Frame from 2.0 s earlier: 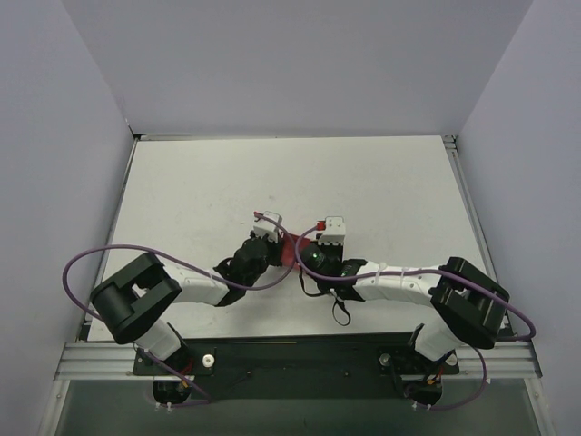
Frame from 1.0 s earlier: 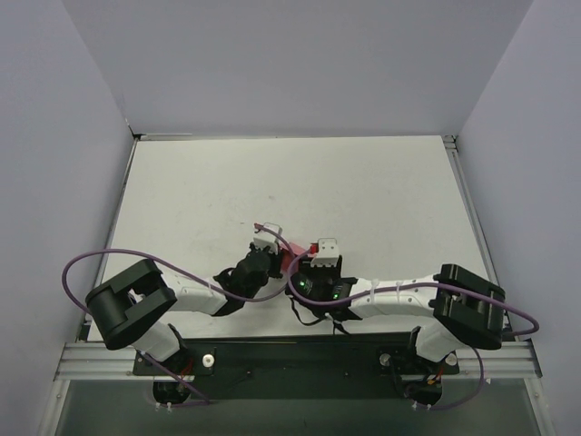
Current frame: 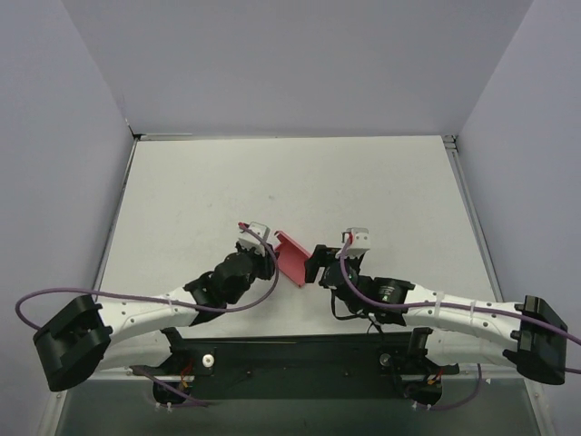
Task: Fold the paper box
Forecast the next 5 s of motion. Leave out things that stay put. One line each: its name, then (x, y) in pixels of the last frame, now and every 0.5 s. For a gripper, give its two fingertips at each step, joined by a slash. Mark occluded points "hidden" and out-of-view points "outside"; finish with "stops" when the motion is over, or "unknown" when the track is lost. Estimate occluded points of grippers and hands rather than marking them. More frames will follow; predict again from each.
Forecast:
pink paper box: (293, 259) (293, 260) (292, 262) (294, 259) (297, 259) (298, 264) (298, 265) (298, 266) (295, 270) (291, 273) (290, 274)
robot's left gripper: (269, 247)/(278, 251) (261, 215)/(284, 221) (274, 230)/(294, 235) (277, 242)/(290, 244) (277, 247)/(289, 249) (273, 240)/(290, 243) (272, 242)/(288, 245) (270, 251)/(287, 253) (269, 250)/(287, 252) (269, 252)/(287, 253) (261, 232)/(282, 237)
robot's right gripper: (306, 261)/(331, 263) (310, 248)/(332, 257) (309, 254)/(328, 264) (307, 261)/(324, 270) (309, 261)/(330, 270) (314, 245)/(339, 252) (309, 251)/(335, 255) (305, 253)/(329, 259) (303, 254)/(325, 260) (301, 256)/(317, 262) (306, 253)/(328, 256)

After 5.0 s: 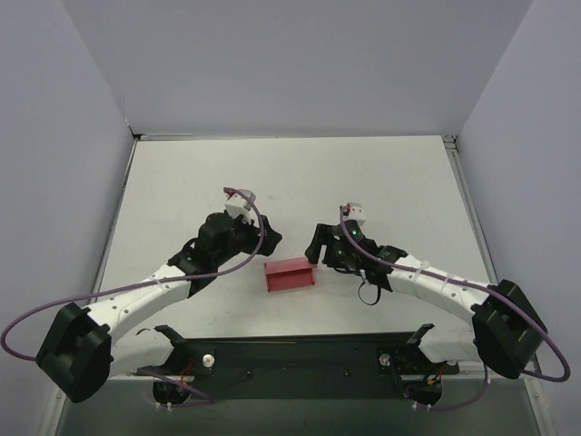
pink paper box: (290, 274) (289, 274) (289, 274) (288, 274) (287, 273) (283, 271) (281, 270) (281, 268) stops
robot's left gripper: (260, 230)/(280, 235) (252, 261)/(272, 271) (241, 271)/(261, 277) (241, 274)/(259, 277) (250, 271)/(265, 273) (261, 272)/(265, 273) (258, 269)/(262, 270) (255, 264)/(270, 268) (239, 253)/(258, 257) (250, 246)/(274, 243) (258, 252)/(279, 248)
robot's right gripper: (307, 253)/(330, 255) (311, 271)/(331, 256) (307, 274)/(321, 258) (309, 266)/(316, 258) (308, 265)/(313, 259) (305, 260)/(308, 256) (301, 264)/(305, 262) (307, 270)/(310, 267) stops

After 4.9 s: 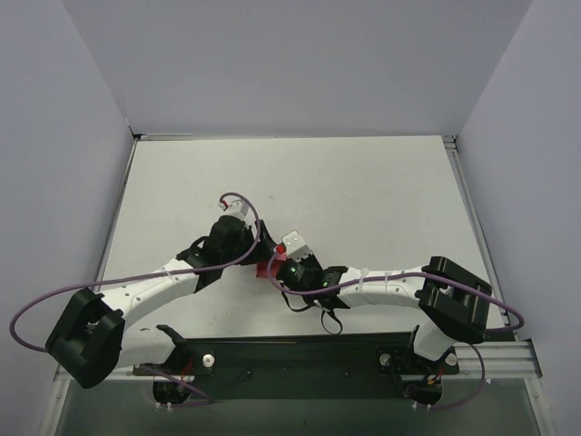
pink paper box: (281, 264) (283, 263) (288, 261) (293, 258) (296, 257) (300, 259) (291, 258) (281, 259) (278, 259) stops
robot's left gripper: (257, 251)/(278, 248) (262, 252)/(280, 247) (266, 250)/(281, 245) (272, 250)/(286, 246) (276, 248)/(289, 244) (283, 252)/(296, 248) (289, 253)/(302, 250) (266, 254)/(284, 251) (252, 258)/(273, 260) (245, 234)/(267, 235) (249, 235)/(270, 236)
robot's right gripper: (306, 268)/(309, 266) (308, 268)/(311, 266) (311, 269)/(315, 267) (316, 269)/(319, 267) (318, 270)/(321, 268) (319, 271)/(323, 269) (313, 271)/(317, 269) (300, 270)/(323, 259) (296, 271)/(320, 258) (298, 246)/(319, 248) (289, 251)/(307, 256)

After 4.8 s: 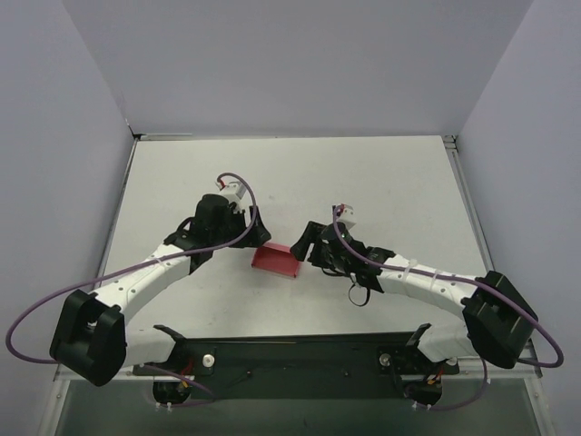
robot's left gripper: (248, 234)/(269, 235) (249, 238)/(270, 239) (248, 239)/(269, 240) (243, 255)/(263, 255) (245, 258)/(259, 258) (241, 256)/(259, 256) (238, 244)/(261, 244) (218, 242)/(243, 239) (203, 229)/(229, 226) (201, 231)/(227, 228) (205, 233)/(230, 231)
robot's right gripper: (291, 250)/(310, 255) (287, 250)/(306, 256) (289, 249)/(306, 255) (289, 256)/(306, 261) (289, 266)/(307, 267) (286, 266)/(313, 259) (272, 268)/(295, 248) (267, 267)/(286, 243) (265, 272)/(283, 246) stops

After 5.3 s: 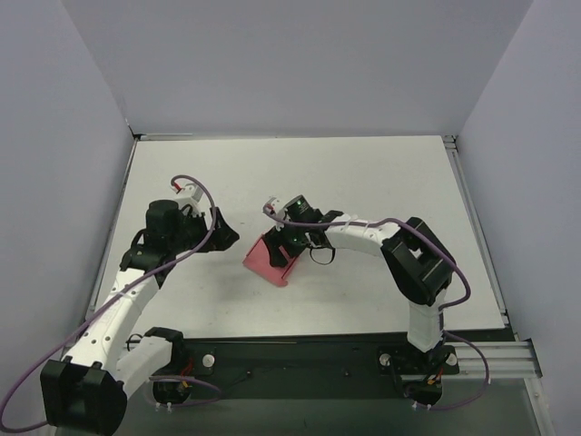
pink paper box: (271, 260) (271, 269) (271, 274) (270, 275) (270, 275) (270, 275) (268, 275) (267, 274) (267, 272) (270, 268) (280, 268)
robot's left gripper: (215, 236)/(237, 235) (228, 240)/(247, 240) (233, 243)/(251, 244) (230, 243)/(249, 244) (223, 240)/(244, 241) stops
robot's right gripper: (272, 265)/(285, 251) (281, 266)/(287, 263) (286, 265)/(289, 264) (270, 282)/(292, 260) (267, 288)/(288, 262) (261, 286)/(283, 260) (260, 287)/(282, 261) (259, 288)/(281, 261) (260, 285)/(282, 259) (263, 278)/(285, 253) (268, 274)/(286, 253)

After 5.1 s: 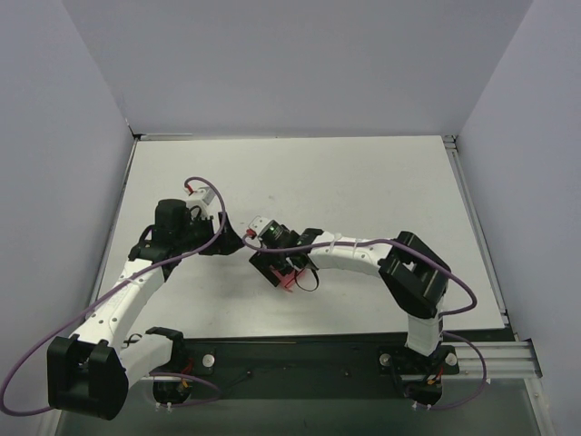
pink paper box: (282, 268) (299, 256) (300, 252) (300, 252) (300, 250) (304, 249) (305, 249) (305, 250) (305, 249) (306, 251) (307, 257)
robot's left gripper: (222, 242)/(243, 243) (241, 239)/(256, 244) stops
robot's right gripper: (273, 277)/(291, 256) (286, 267)/(301, 253) (286, 283)/(304, 258) (283, 273)/(294, 252) (288, 265)/(293, 254) (296, 261)/(298, 257) (292, 277)/(302, 255) (293, 272)/(301, 253) (297, 264)/(300, 256) (298, 263)/(300, 258) (301, 267)/(303, 262)

